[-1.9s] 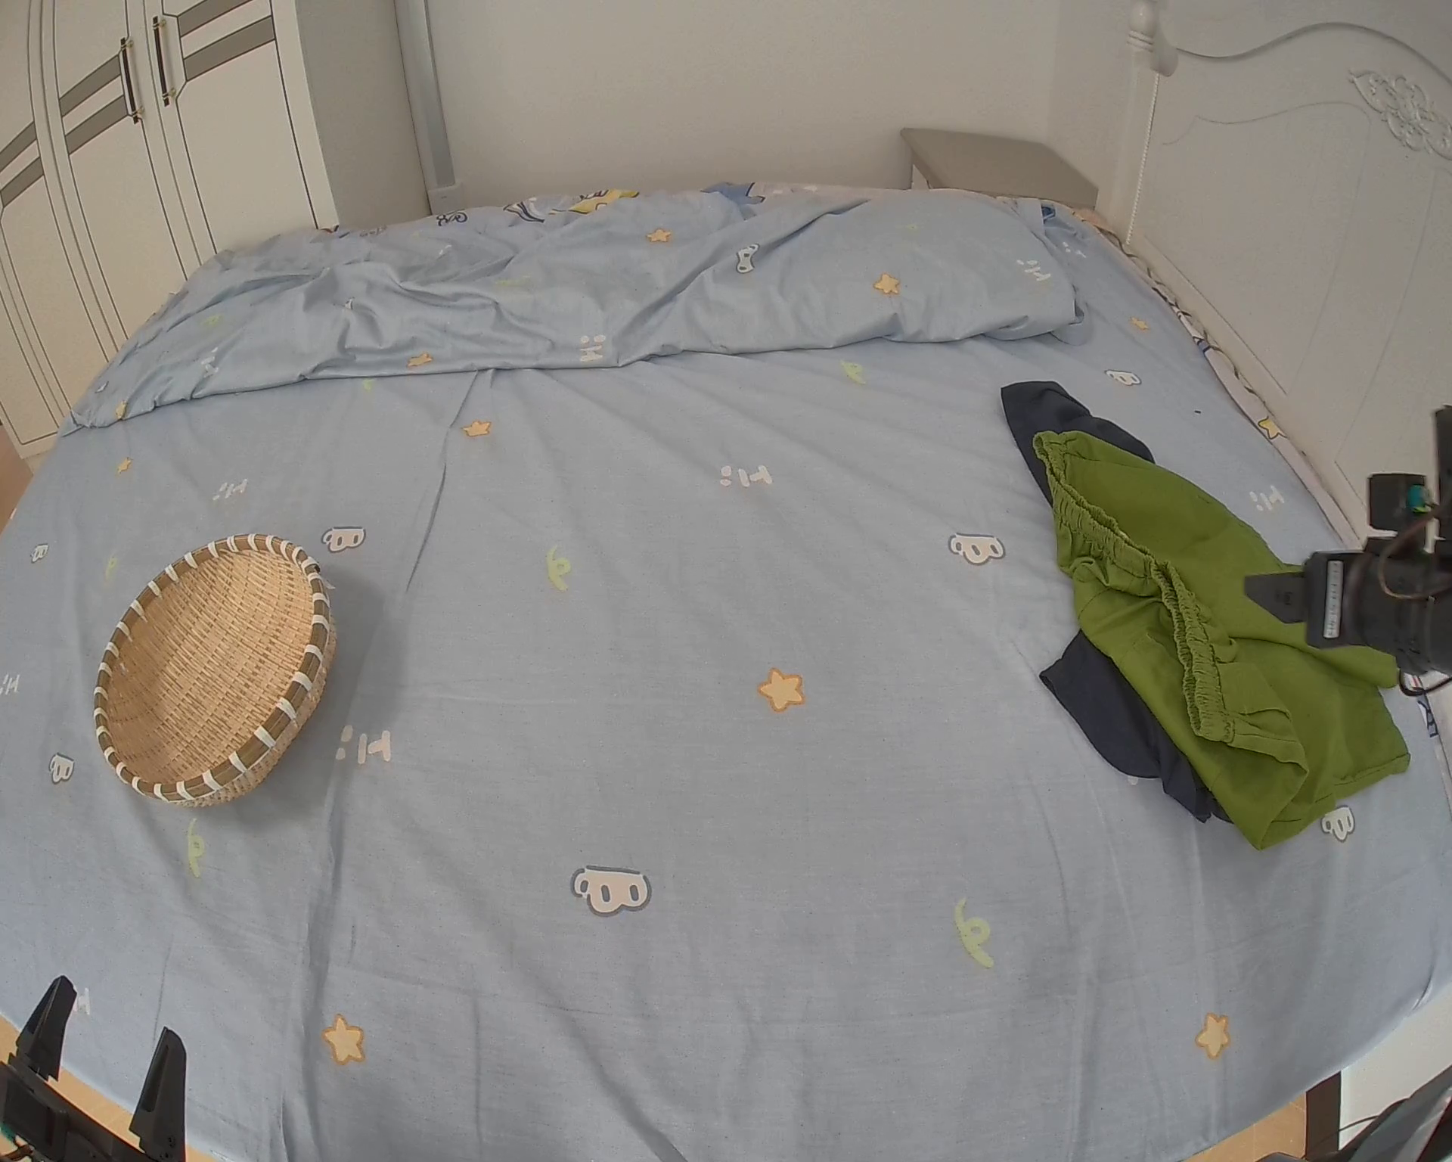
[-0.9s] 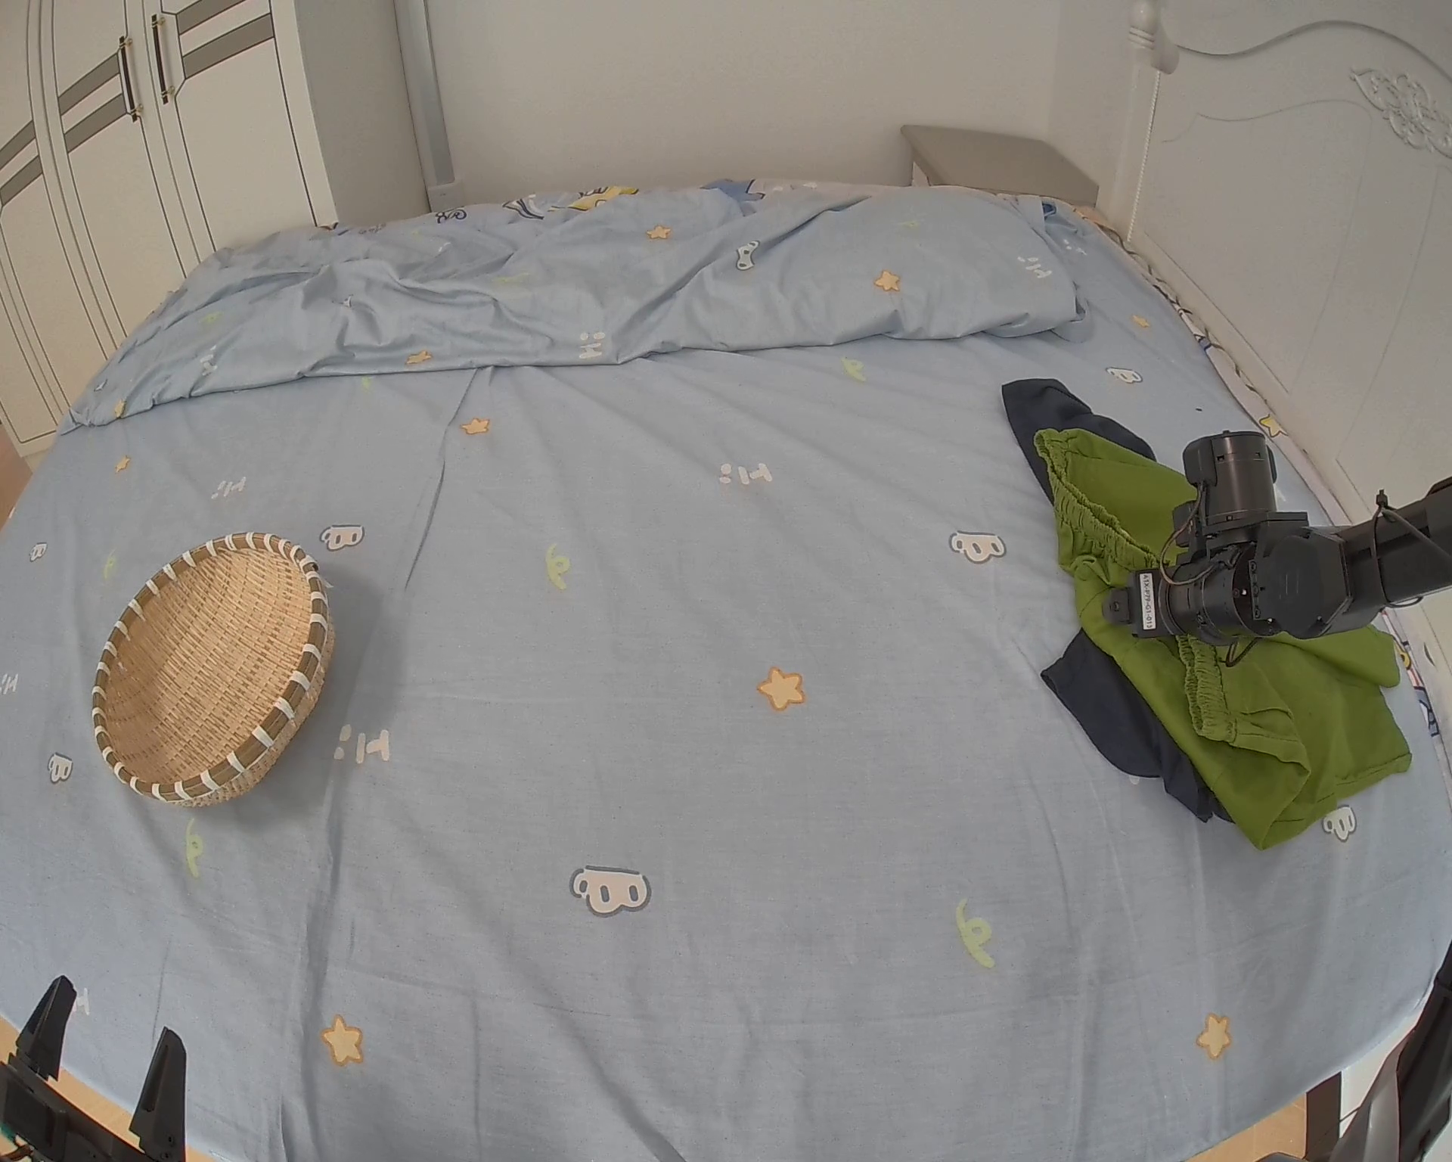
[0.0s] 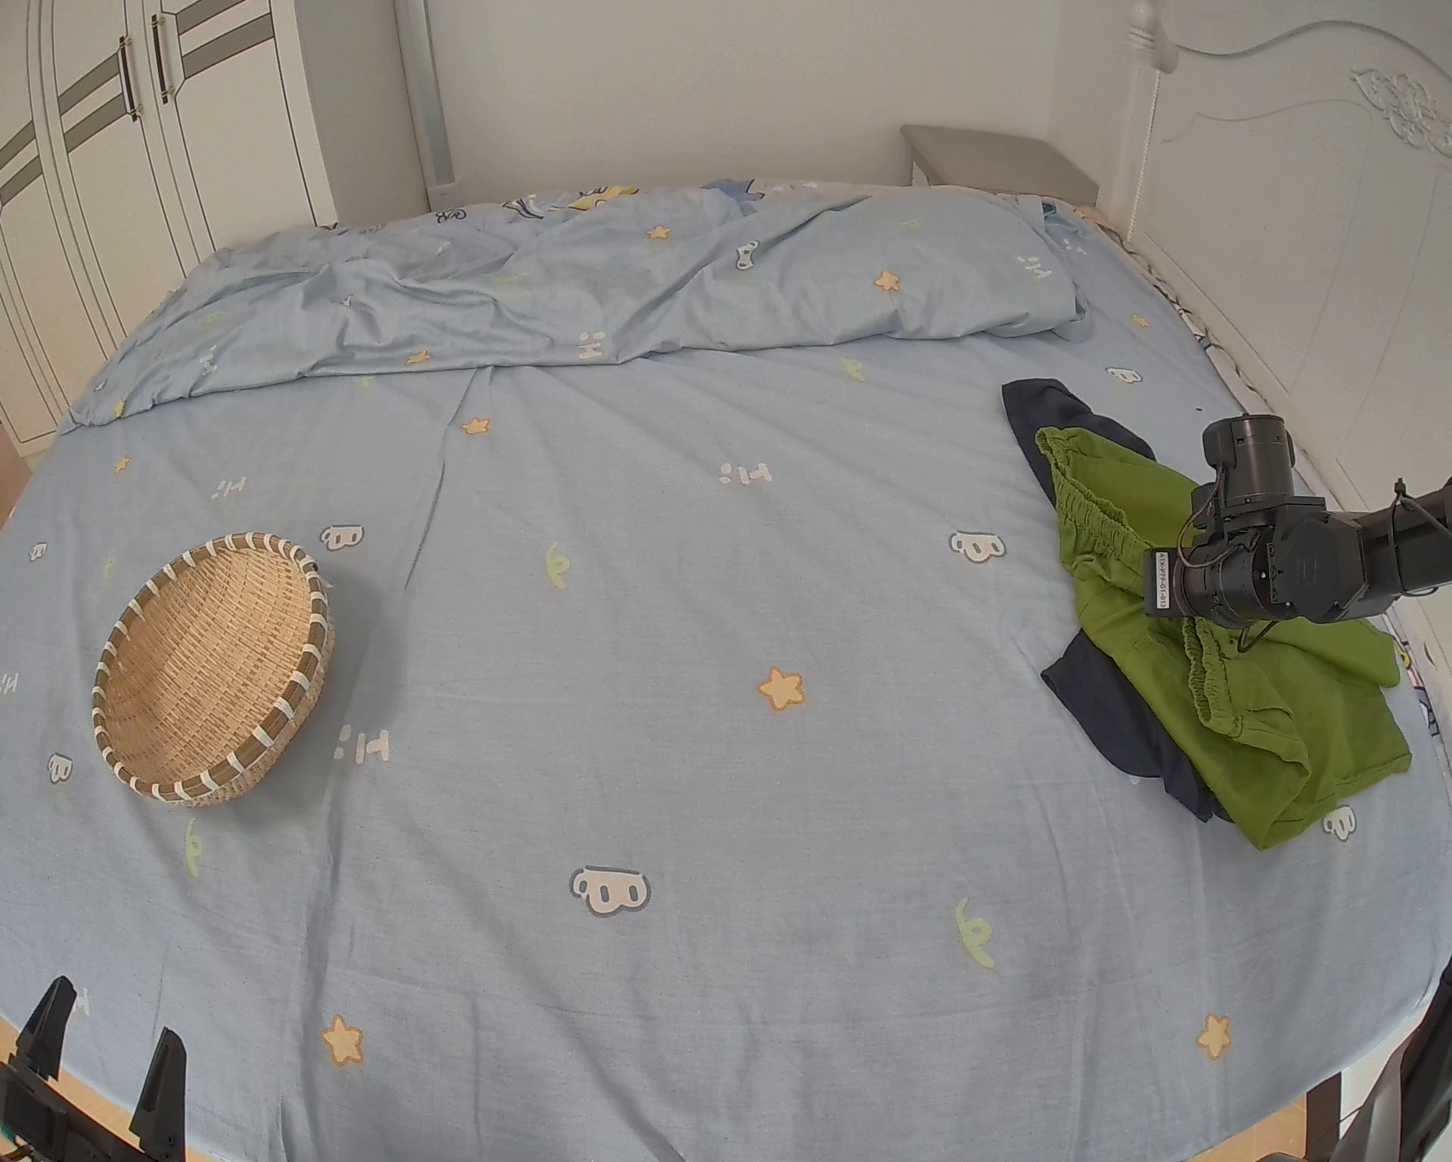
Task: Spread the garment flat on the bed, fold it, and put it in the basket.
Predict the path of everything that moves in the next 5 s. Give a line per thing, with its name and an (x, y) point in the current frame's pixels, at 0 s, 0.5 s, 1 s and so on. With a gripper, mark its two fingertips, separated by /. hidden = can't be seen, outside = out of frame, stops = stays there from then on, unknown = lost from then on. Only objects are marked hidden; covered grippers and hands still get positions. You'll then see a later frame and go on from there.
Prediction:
green drawstring shorts: (1225, 633) (1222, 636) (1101, 657) (953, 740) (869, 816) (844, 824) stops
robot's left gripper: (63, 972)/(163, 1026) (63, 972)/(163, 1026) (63, 972)/(163, 1026) (63, 972)/(163, 1026) (62, 972)/(163, 1026) (63, 972)/(163, 1027) (62, 971)/(164, 1027) outside/(46, 952) (201, 831)/(223, 869) (489, 974)/(577, 999) (555, 1040)/(654, 1058)
robot's right gripper: (1153, 588)/(1164, 587) (1117, 562)/(1129, 563) (890, 502)/(907, 505) (586, 691)/(606, 691) (509, 821)/(646, 805) (634, 697)/(802, 704) (945, 558)/(1057, 622) (1124, 554)/(1198, 632) (1121, 563)/(1193, 632) (1106, 575)/(1178, 637) (1104, 594)/(1175, 651)

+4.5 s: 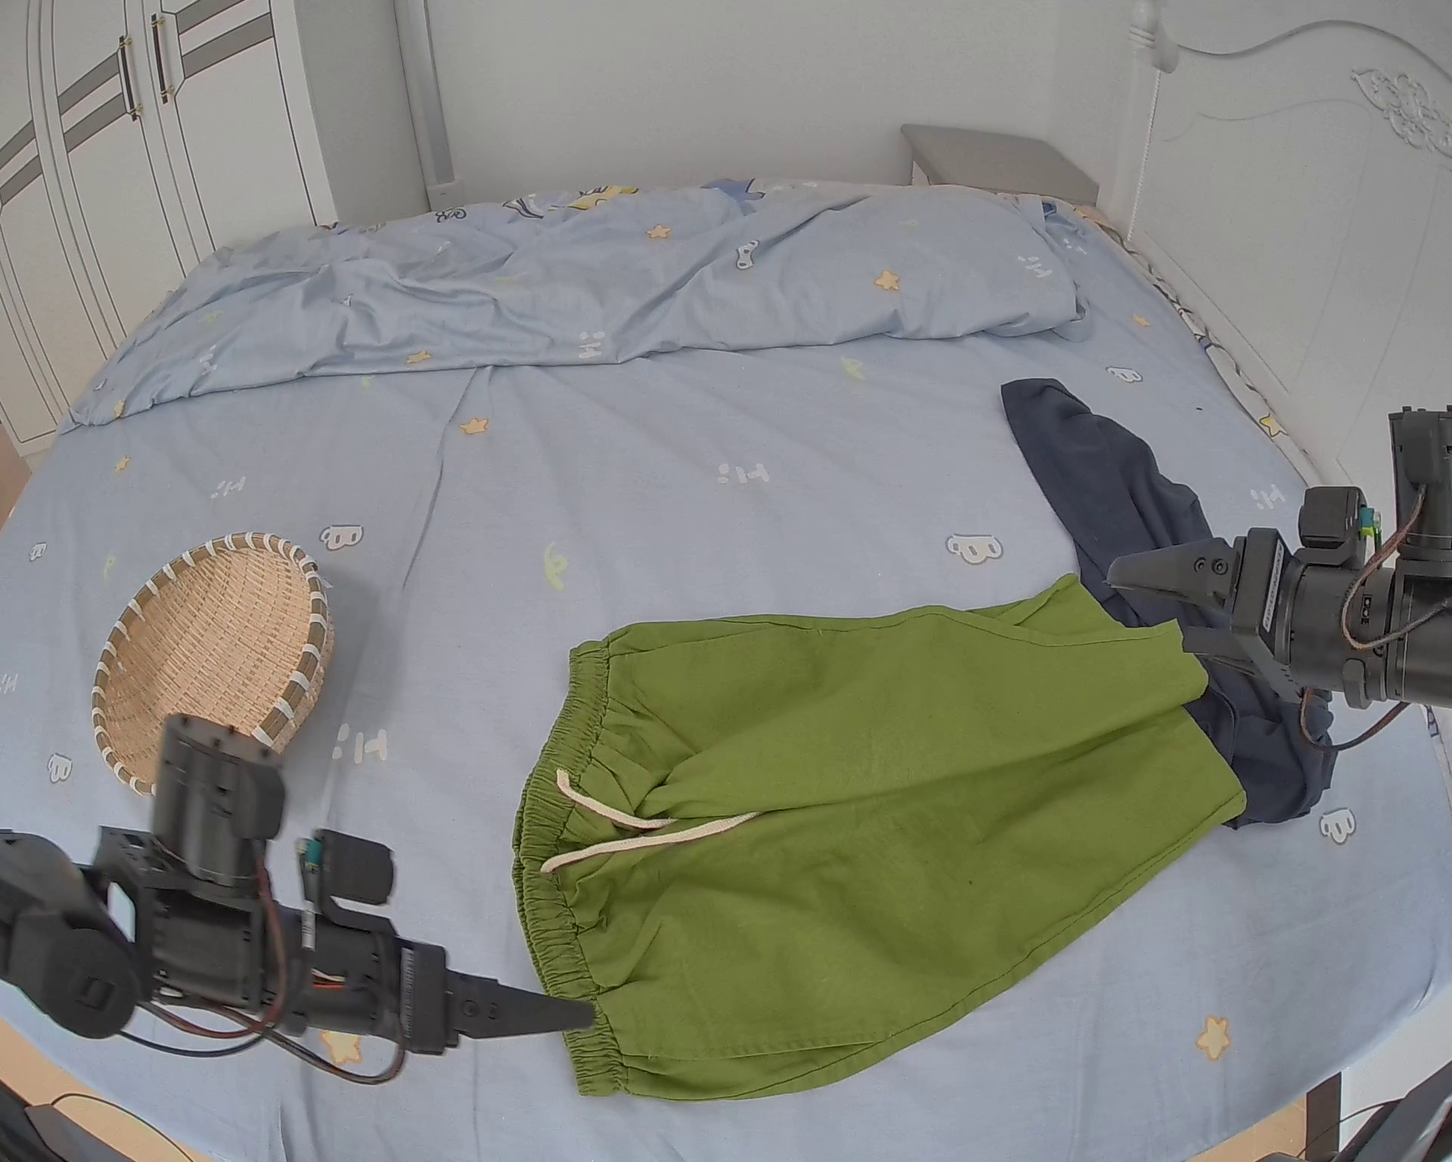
green drawstring shorts: (844, 824) (844, 824) (844, 825) (844, 826) (807, 838) (755, 857) (734, 866) (732, 867) (731, 869) (728, 885) (719, 937)
robot's left gripper: (489, 974)/(577, 999) (555, 1040)/(654, 1058) (599, 992)/(697, 993) (623, 1009)/(634, 1009) (486, 1009)/(496, 1007) (395, 979)/(403, 976) (388, 986)/(396, 983) (389, 991)/(397, 988) (389, 991)/(397, 989) (380, 1019)/(389, 1016) (345, 1051)/(353, 1050)
robot's right gripper: (1106, 575)/(1178, 637) (1104, 594)/(1175, 651) (1101, 599)/(1173, 656) (1099, 605)/(1171, 661) (1089, 649)/(1157, 701) (1100, 859)/(1163, 868) (1072, 940)/(1132, 936) (1048, 941)/(1106, 937) (1064, 944)/(1079, 943) (1083, 959)/(1086, 959) (1103, 1048)/(1107, 1048)

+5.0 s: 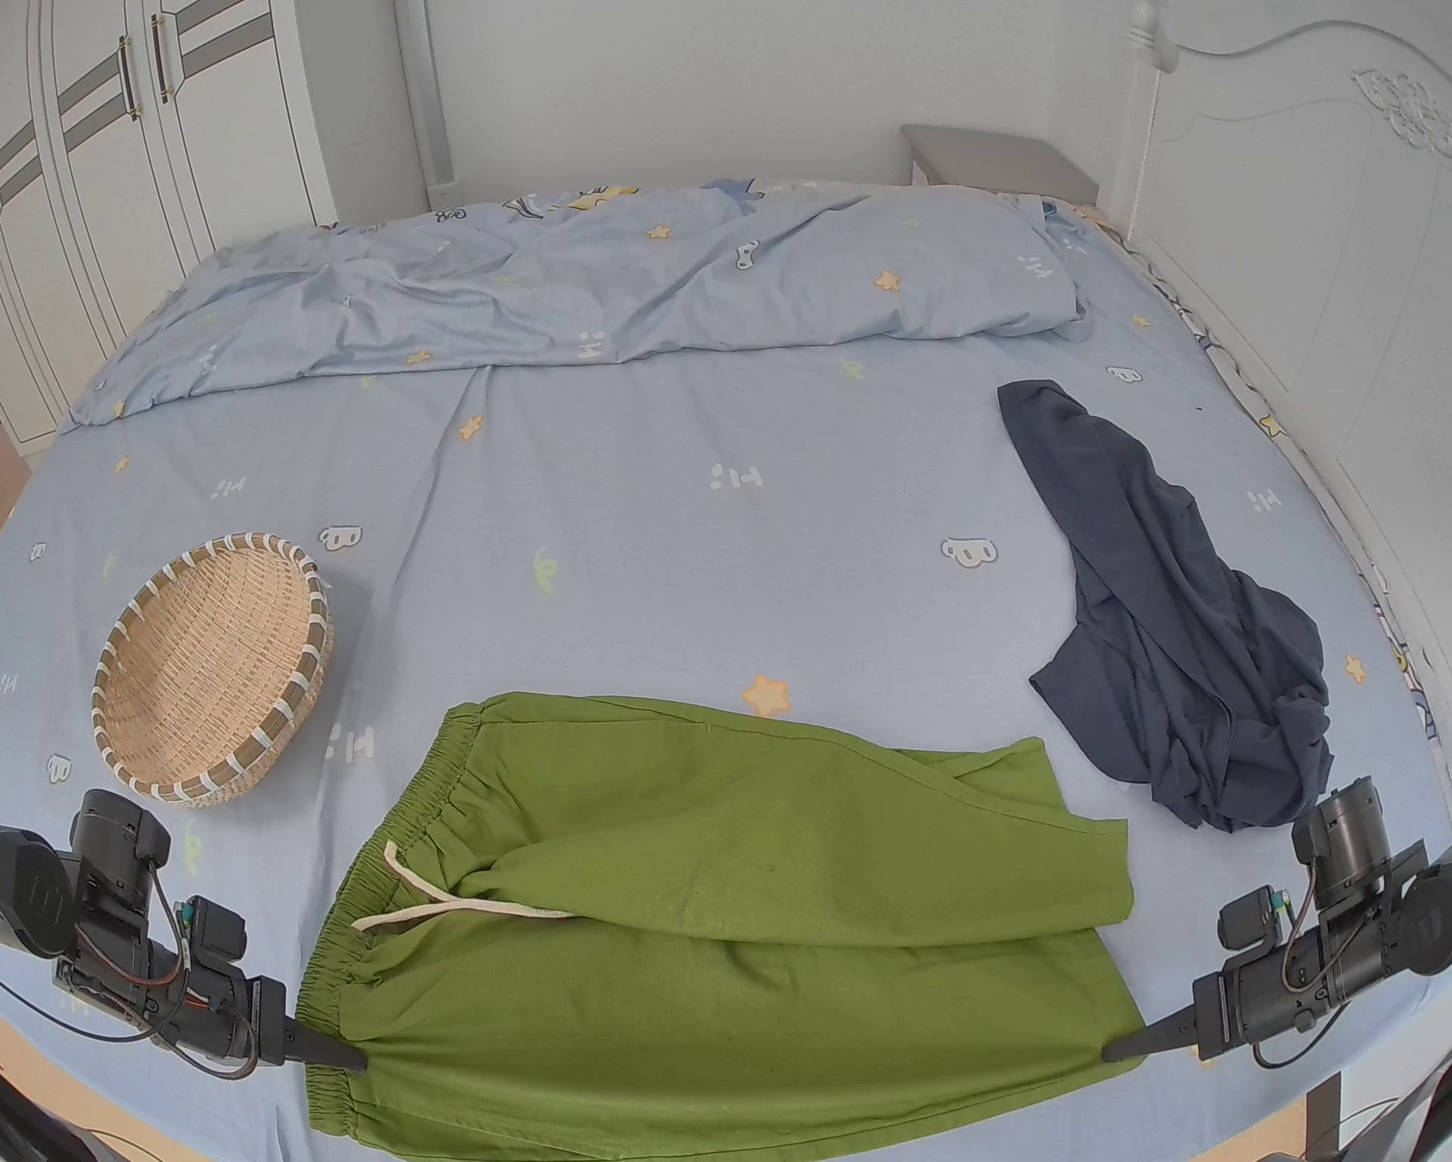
robot's left gripper: (345, 1051)/(353, 1050) (352, 1051)/(360, 1051) (354, 1057)/(365, 1058) (322, 1052)/(389, 1052) (260, 892)/(320, 872) (333, 734)/(409, 707) (418, 723)/(500, 696) (442, 732)/(522, 698) (456, 740)/(525, 711) (483, 733)/(491, 730) (473, 731)/(481, 728)
robot's right gripper: (1103, 1048)/(1107, 1048) (1109, 1091)/(1112, 1090) (1109, 1099)/(1115, 1096) (1084, 1095)/(1137, 1075) (1116, 963)/(1169, 944) (1141, 802)/(1195, 790) (1153, 786)/(1208, 772) (1147, 794)/(1201, 777) (1143, 802)/(1198, 784) (1137, 852)/(1191, 841) (1103, 896)/(1161, 890)

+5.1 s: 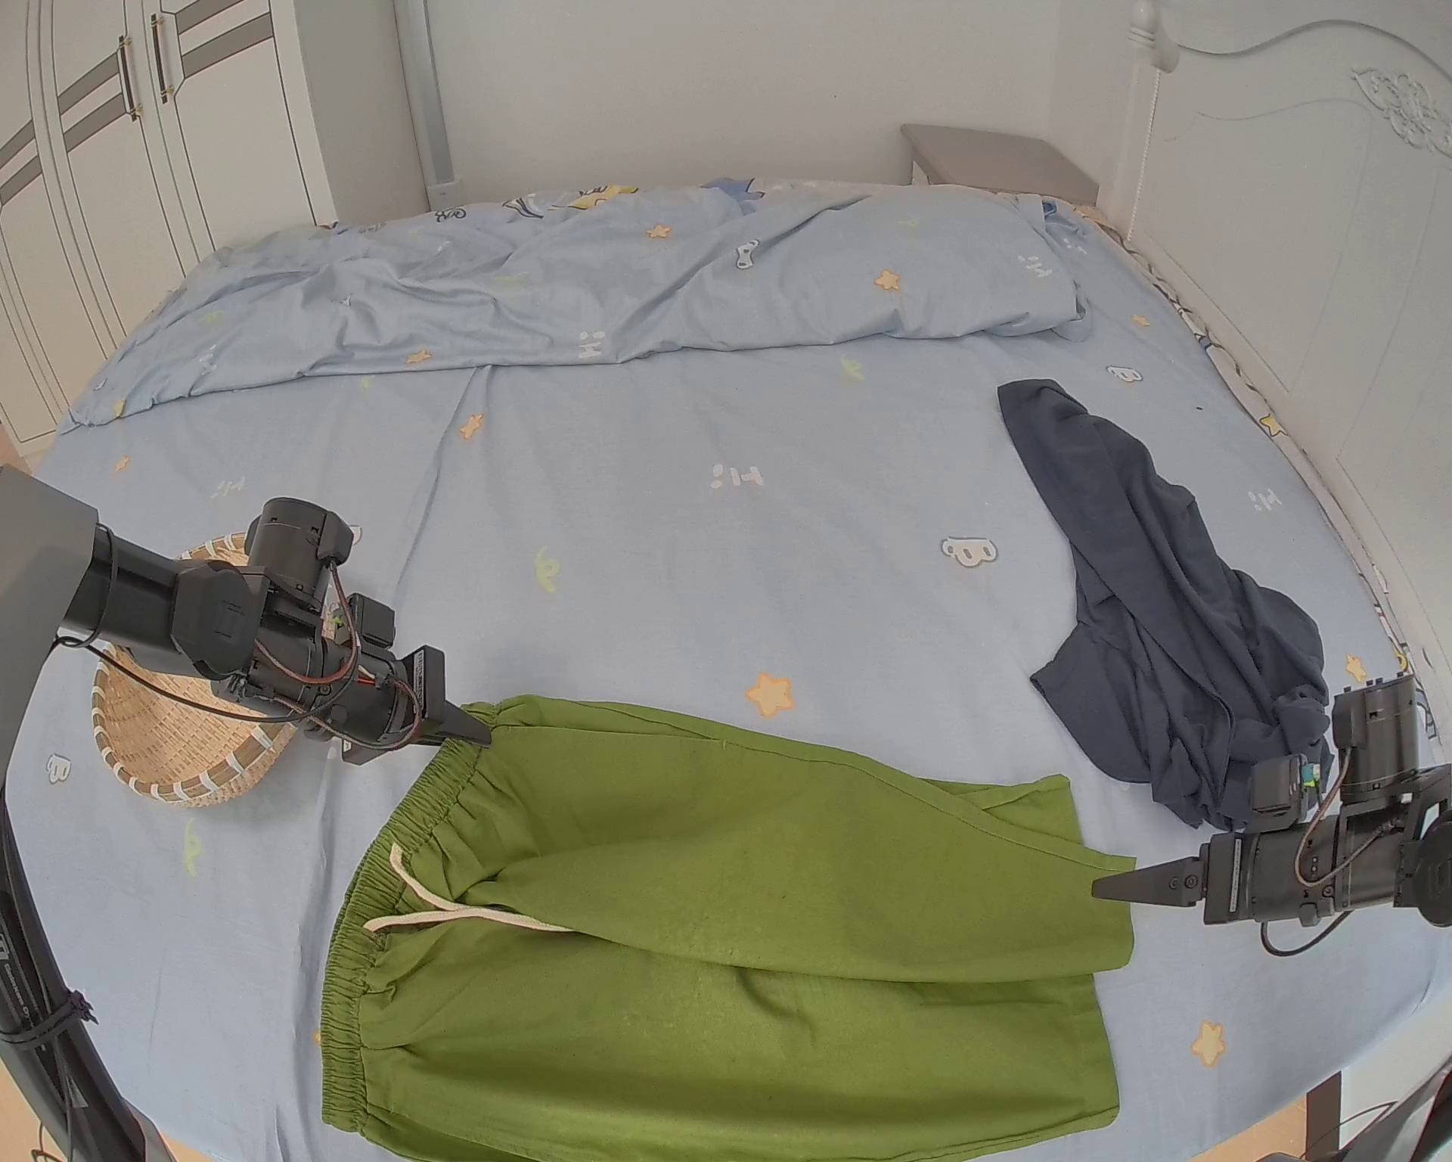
green drawstring shorts: (724, 951) (724, 950) (724, 944) (726, 934) (728, 923) (729, 890) (730, 840) (725, 828) (718, 825) stops
robot's left gripper: (473, 731)/(480, 728) (470, 729)/(477, 726) (469, 729)/(477, 725) (467, 728)/(475, 725) (440, 725)/(447, 721) (406, 697)/(414, 693) (374, 645)/(380, 641) (361, 618)/(367, 613) (353, 586)/(359, 582) (361, 592)/(367, 587) (342, 604)/(399, 557)
robot's right gripper: (1089, 890)/(1147, 886) (1058, 900)/(1117, 900) (1053, 872)/(1103, 875) (1079, 884)/(1083, 884) (1083, 770)/(1087, 771) (1070, 551)/(1074, 552) (1032, 474)/(1036, 476) (998, 450)/(1002, 451) (981, 474)/(985, 474) (971, 493)/(981, 495) (938, 503)/(1004, 513)

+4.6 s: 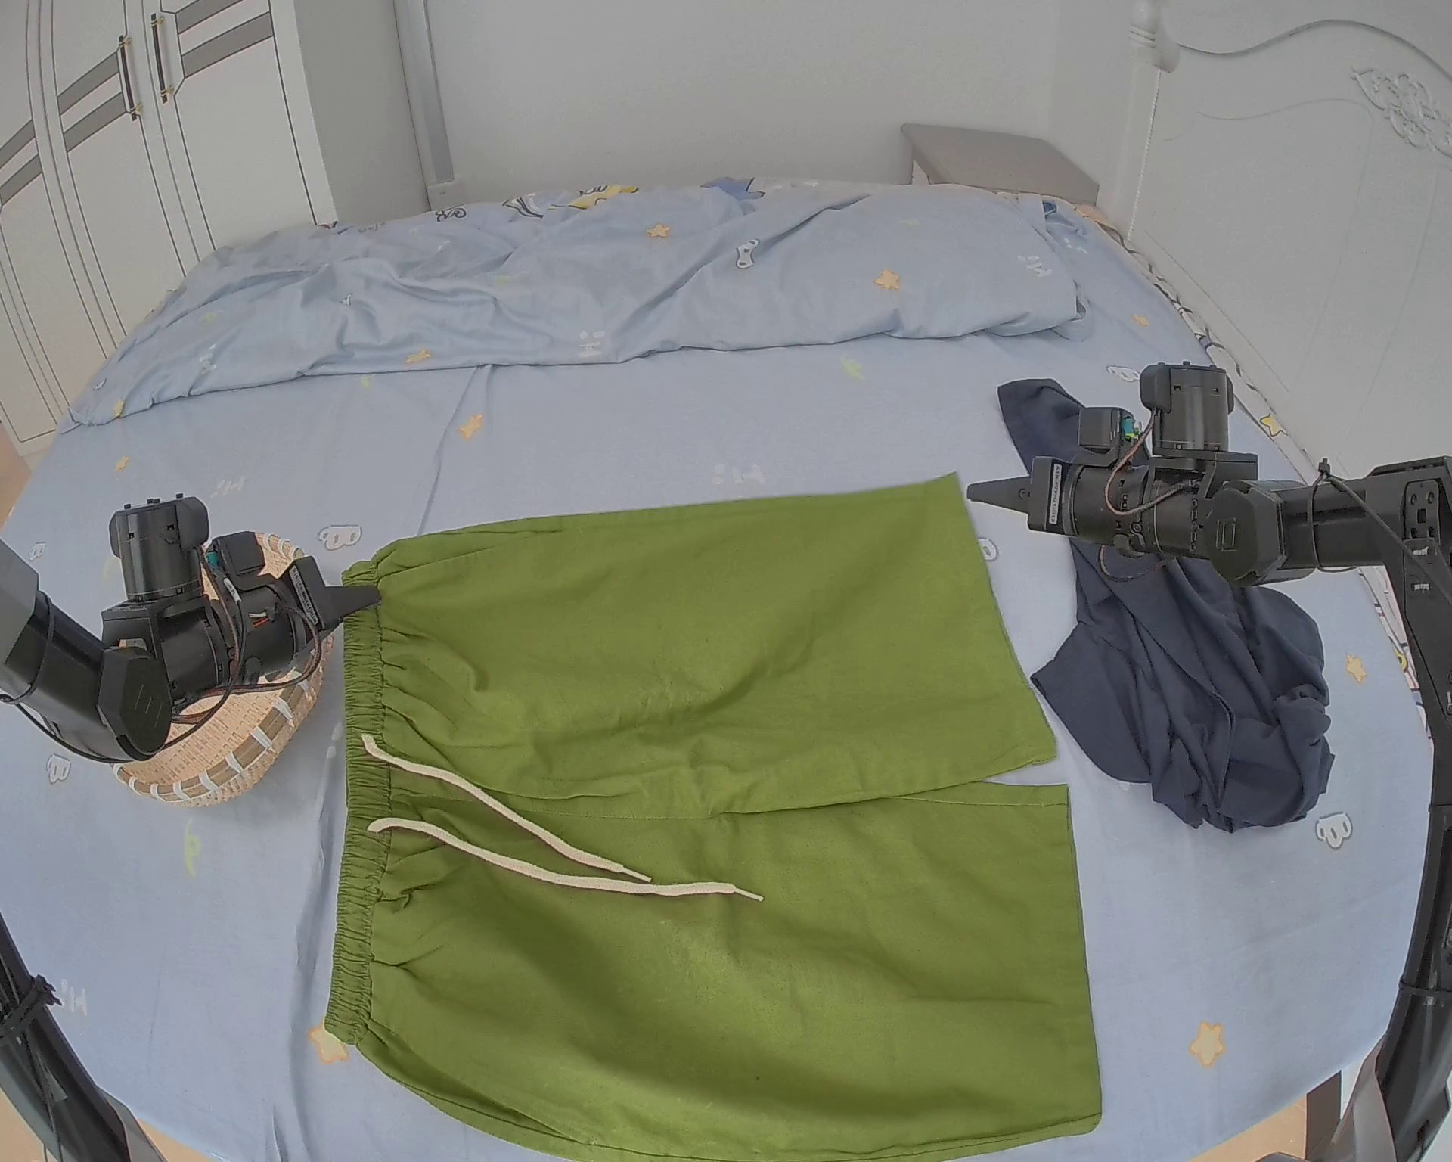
robot's left gripper: (363, 592)/(368, 587) (340, 603)/(397, 556) (328, 589)/(386, 534) (325, 839)/(376, 785) (346, 1013)/(409, 1000) (348, 1041)/(413, 1028) (339, 1065)/(409, 1067) (341, 1051)/(404, 1040) (340, 1032)/(402, 1019) (361, 1018)/(376, 1015) (353, 1021)/(359, 1019)
robot's right gripper: (963, 495)/(991, 499) (941, 503)/(1007, 513) (980, 538)/(1047, 551) (1091, 756)/(1152, 751) (1164, 798)/(1218, 787) (1162, 805)/(1217, 796) (1155, 813)/(1211, 802) (1154, 817)/(1210, 806) (1154, 818)/(1210, 806) (1155, 816)/(1211, 805) (1149, 885)/(1206, 868)

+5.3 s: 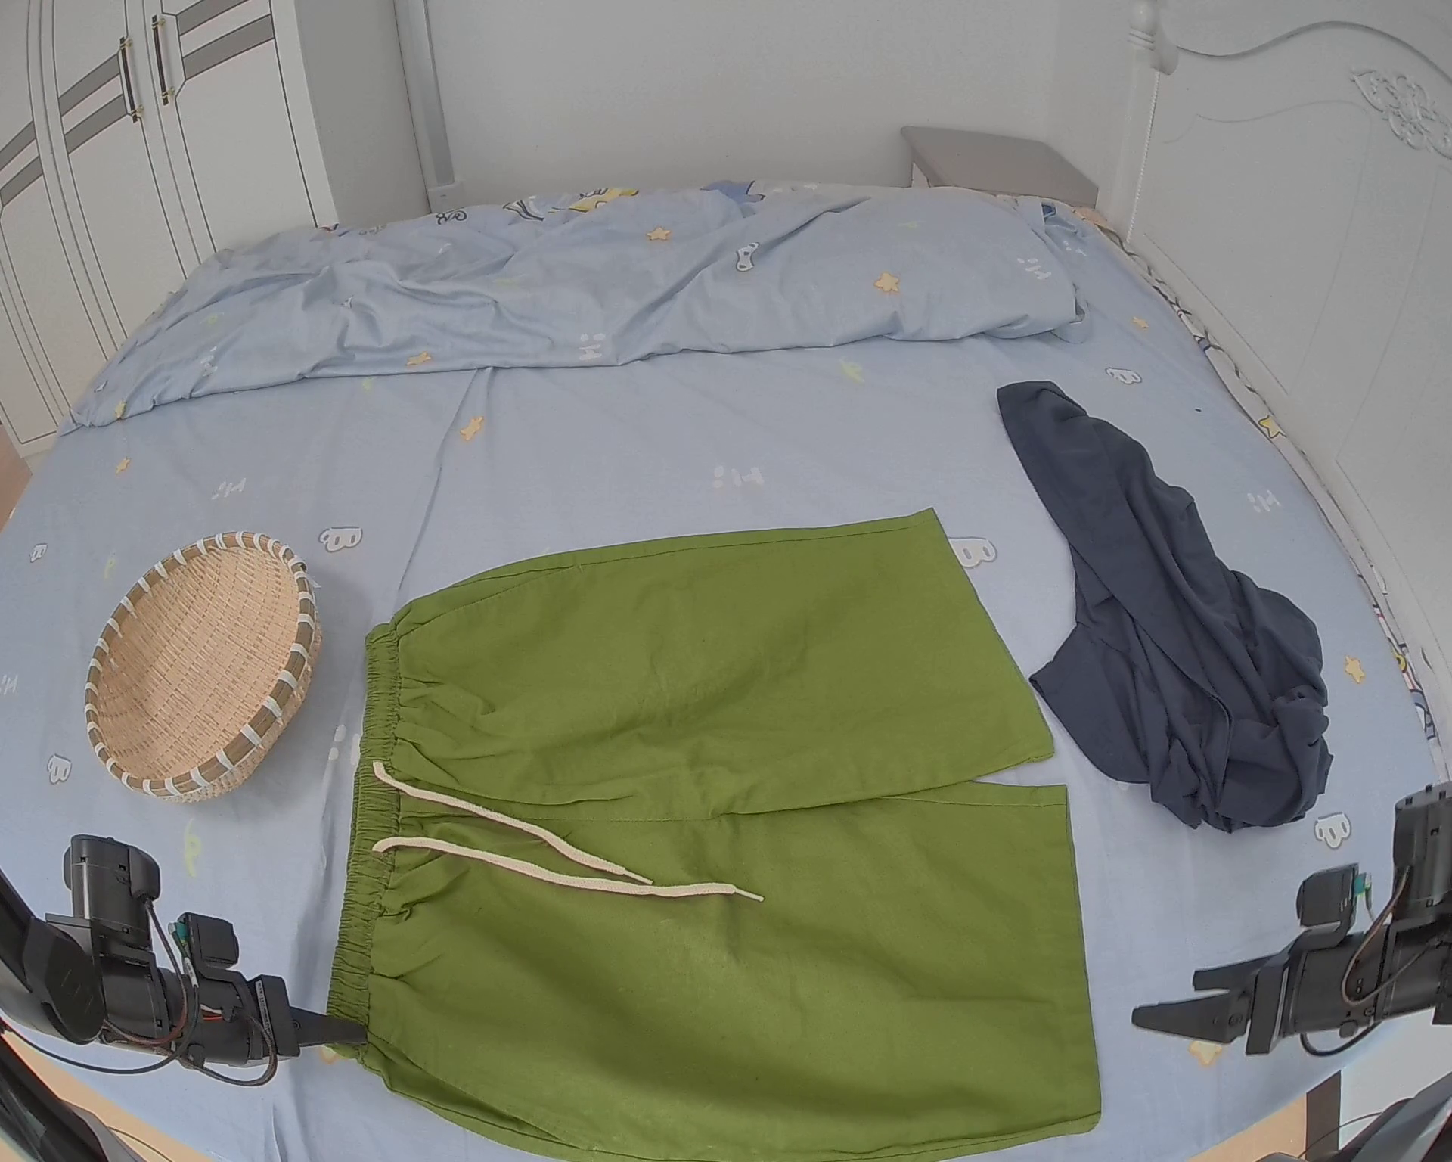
green drawstring shorts: (712, 840) (712, 840) (712, 840) (712, 840) (712, 842) (712, 835) (715, 771) (724, 704) (725, 676) (715, 663) (707, 648)
robot's left gripper: (349, 1024)/(355, 1023) (349, 1024)/(355, 1023) (350, 1023)/(357, 1021) (351, 1023)/(357, 1022) (351, 1023)/(357, 1022) (347, 1010)/(352, 1007) (338, 903)/(343, 895) (314, 725)/(319, 715) (325, 672)/(330, 661) (319, 652)/(324, 642) (313, 637)/(318, 627)
robot's right gripper: (1130, 1013)/(1188, 976) (1075, 1095)/(1133, 1056) (1026, 1133)/(1086, 1089) (1017, 1158)/(1075, 1112) (1040, 1134)/(1054, 1123) (1052, 1111)/(1057, 1107) (1065, 910)/(1070, 909) (1081, 646)/(1086, 648) (1047, 532)/(1052, 534) (1015, 504)/(1020, 506) (1008, 474)/(1013, 476)

